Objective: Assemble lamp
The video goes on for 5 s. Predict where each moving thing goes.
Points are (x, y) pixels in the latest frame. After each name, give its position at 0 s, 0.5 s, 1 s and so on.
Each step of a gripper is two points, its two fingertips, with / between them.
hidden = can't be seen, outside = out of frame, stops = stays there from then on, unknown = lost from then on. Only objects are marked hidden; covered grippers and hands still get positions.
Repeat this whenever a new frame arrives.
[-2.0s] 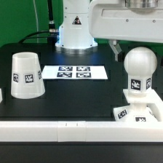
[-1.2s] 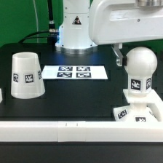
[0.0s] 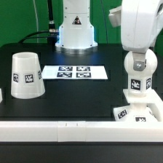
gripper: (141, 68)/(148, 57) (143, 71)/(140, 59) (146, 72)/(140, 60) (144, 71)/(142, 61) (138, 71)/(152, 63) (133, 69)/(157, 65) (129, 68)/(160, 67) (128, 67)/(159, 69) (131, 65)/(157, 72) (130, 64)/(161, 72) (127, 67)/outside

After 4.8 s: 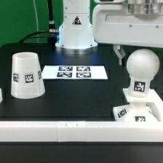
gripper: (129, 66)/outside (126, 68)/outside (131, 70)/(162, 65) (134, 73)/(157, 64) (145, 77)/(148, 66) (151, 78)/(141, 66) (152, 78)/(136, 66) (148, 77)/(138, 67) (137, 76)/(146, 68) (133, 75)/(150, 69) (128, 73)/(156, 71)

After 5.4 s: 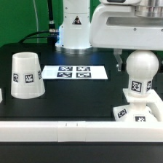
gripper: (126, 71)/(157, 73) (127, 69)/(157, 75) (129, 69)/(156, 75) (128, 68)/outside (129, 70)/outside (132, 73)/(160, 67) (138, 74)/(152, 65) (143, 76)/(143, 64) (153, 76)/(139, 64) (151, 75)/(137, 65) (146, 75)/(141, 64)

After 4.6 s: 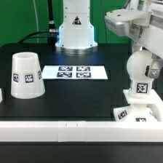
white lamp bulb: (142, 74) (142, 73) (142, 73) (142, 73) (141, 72) (139, 72) (136, 72) (136, 72) (135, 72) stops
white lamp base: (138, 112) (138, 111) (137, 110) (137, 110) (136, 109) (133, 109) (130, 109) stops
gripper: (151, 75)/(137, 65) (144, 74)/(143, 65) (137, 72)/(150, 65) (133, 70)/(155, 66) (129, 69)/(158, 67) (126, 67)/(157, 69) (121, 66)/(157, 70) (120, 41)/(157, 43) (105, 26)/(141, 28) (91, 27)/(124, 28) (74, 29)/(106, 30)

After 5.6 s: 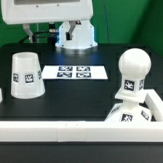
white lamp shade: (28, 76) (28, 76) (28, 76) (28, 76) (33, 72) (47, 61) (66, 51) (79, 40) (92, 28) (108, 22) (130, 25)
gripper: (36, 40)/(66, 38) (31, 47)/(59, 44) (27, 58)/(55, 54) (32, 60)/(50, 57) (41, 58)/(43, 58) (52, 49)/(54, 48) (81, 29)/(83, 28) (81, 30)/(83, 30) (112, 2)/(114, 1) outside outside

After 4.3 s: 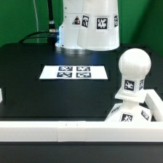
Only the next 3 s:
white lamp shade: (99, 21) (121, 24) (134, 35) (133, 52) (132, 62) (130, 65) (131, 72)
gripper: outside outside (151, 8)/(153, 8) (150, 29)/(153, 28) (149, 38)/(151, 37) (148, 43)/(150, 43) (138, 42)/(158, 38)

